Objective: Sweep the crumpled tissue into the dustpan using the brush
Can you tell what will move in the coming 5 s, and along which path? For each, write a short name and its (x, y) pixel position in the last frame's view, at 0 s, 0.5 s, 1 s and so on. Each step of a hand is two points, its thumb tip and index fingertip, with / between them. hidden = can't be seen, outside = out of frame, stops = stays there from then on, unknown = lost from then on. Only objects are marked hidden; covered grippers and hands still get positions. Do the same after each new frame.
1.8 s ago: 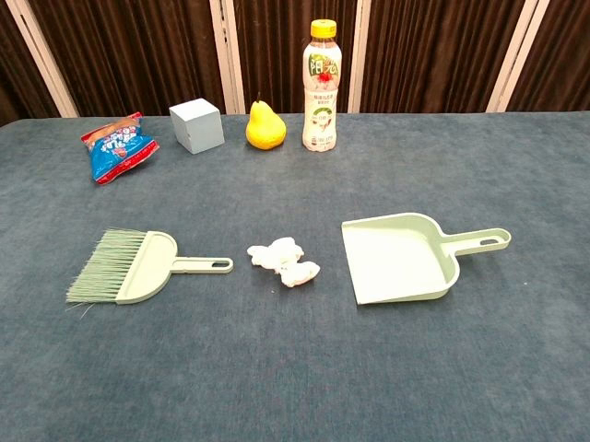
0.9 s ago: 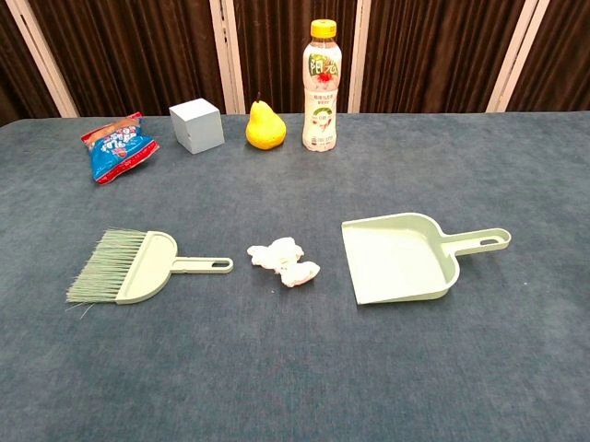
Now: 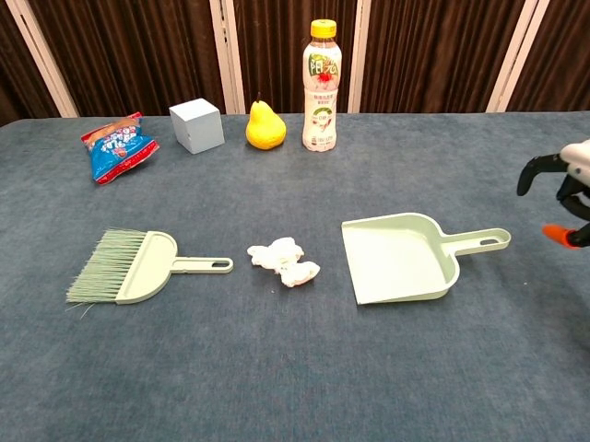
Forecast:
pale green hand brush: (140, 267) (140, 267) (140, 267) (140, 267) (140, 267) (140, 267) (140, 267) (140, 267) (142, 267) (150, 267) (153, 267)
pale green dustpan: (410, 257) (410, 257) (410, 257) (410, 255) (416, 246) (424, 240) (435, 239) (440, 239) (443, 241) stops
left robot hand: outside outside outside outside outside (5, 185)/(20, 142) (88, 213)/(100, 182) (137, 245)/(146, 218) (170, 267)/(178, 247) (192, 273)/(197, 253) (202, 274)/(206, 250)
right robot hand: (545, 229)/(521, 193) (509, 249)/(489, 215) (497, 261)/(479, 229) (489, 254)/(478, 230) (496, 244)/(485, 222) (504, 238)/(493, 216) (515, 234)/(504, 212) (520, 233)/(509, 211) (524, 233)/(512, 211) stops

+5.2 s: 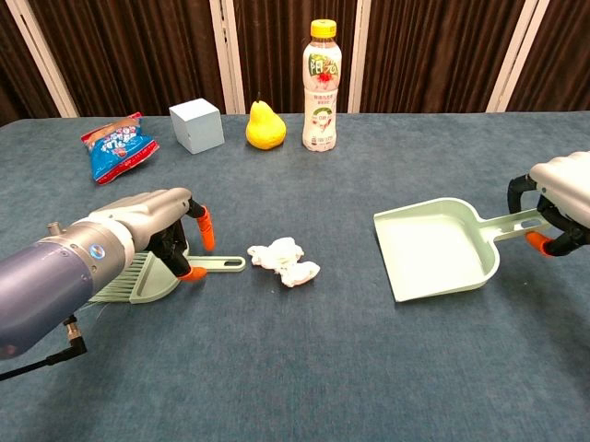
pale green hand brush: (153, 267) (154, 267) (168, 257) (208, 243) (268, 237) (328, 216) (348, 194) (311, 186) (293, 198) (316, 220) (381, 210)
pale green dustpan: (446, 247) (445, 248) (438, 251) (432, 256) (430, 251) (421, 251) (410, 251) (408, 256) (410, 263) (413, 260) (417, 258)
large crumpled white tissue: (277, 254) (277, 254) (277, 254) (277, 254) (287, 255) (313, 250) (322, 242) (306, 246) (300, 248) (313, 248) (368, 247)
small crumpled white tissue: (299, 274) (299, 274) (299, 274) (299, 274) (302, 274) (318, 271) (334, 272) (326, 283) (324, 287) (325, 287) (347, 295)
left robot hand: (205, 272)/(209, 248) (203, 271)/(208, 251) (214, 254)/(217, 238) (249, 229)/(251, 211) (307, 218)/(307, 199) (367, 187)/(363, 168) (383, 160)/(377, 141) (340, 155)/(337, 136) (317, 170)/(315, 150) (345, 194)/(344, 174) (417, 185)/(412, 164)
right robot hand: (528, 236)/(515, 213) (527, 239)/(515, 216) (518, 242)/(506, 220) (514, 243)/(500, 221) (513, 239)/(500, 216) (503, 238)/(490, 215) (492, 242)/(480, 218) (491, 246)/(479, 222) (492, 249)/(479, 226) (495, 248)/(483, 225) (499, 246)/(486, 223)

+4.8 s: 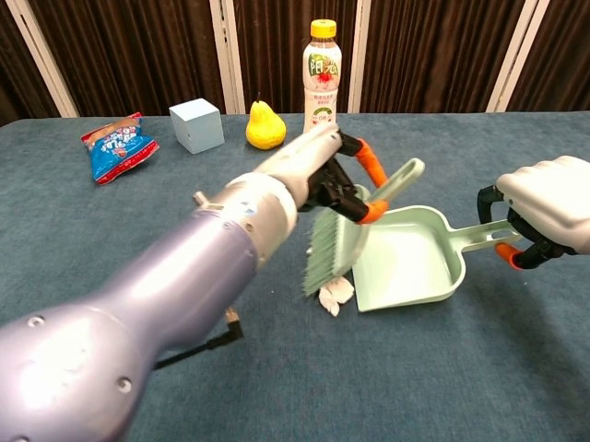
pale green hand brush: (349, 229) (430, 181) (393, 192) (352, 203) (310, 217) (303, 243) (381, 214) (387, 154) (297, 122) (225, 105) (180, 120)
pale green dustpan: (417, 256) (419, 261) (421, 265) (420, 267) (416, 269) (416, 268) (423, 266) (429, 268) (416, 278) (412, 286) (411, 287)
large crumpled white tissue: (335, 248) (419, 246) (417, 246) (415, 248) (413, 250) (411, 250) (419, 250) (423, 250) (410, 261) (407, 267) (408, 269)
small crumpled white tissue: (336, 294) (363, 296) (333, 289) (314, 285) (314, 285) (315, 285) (367, 276) (378, 281) (362, 289) (353, 288) (351, 287)
left robot hand: (386, 205)/(383, 185) (463, 155)/(457, 132) (421, 166)/(419, 142) (375, 178)/(375, 153) (331, 193)/(332, 168) (328, 222)/(329, 197) (405, 190)/(402, 165) (410, 124)/(405, 99) (313, 95)/(310, 71) (236, 77)/(235, 50) (188, 98)/(193, 68)
right robot hand: (499, 247)/(486, 224) (501, 245)/(487, 222) (502, 248)/(488, 226) (502, 253)/(488, 230) (500, 258)/(486, 235) (498, 259)/(485, 236) (507, 257)/(493, 233) (513, 256)/(499, 233) (500, 270)/(487, 245) (502, 271)/(462, 211) (524, 259)/(478, 191)

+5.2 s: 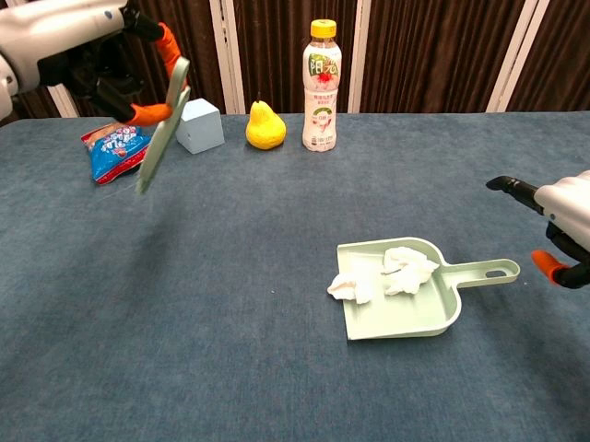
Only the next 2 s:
pale green hand brush: (163, 129) (111, 200) (112, 294) stops
left robot hand: (171, 110)/(179, 78) (100, 192)/(128, 142) (95, 151)/(122, 66) (30, 155)/(49, 38) outside
right robot hand: (535, 254)/(489, 185) (545, 247)/(497, 176) (558, 228)/(511, 156) (585, 220)/(537, 142) outside

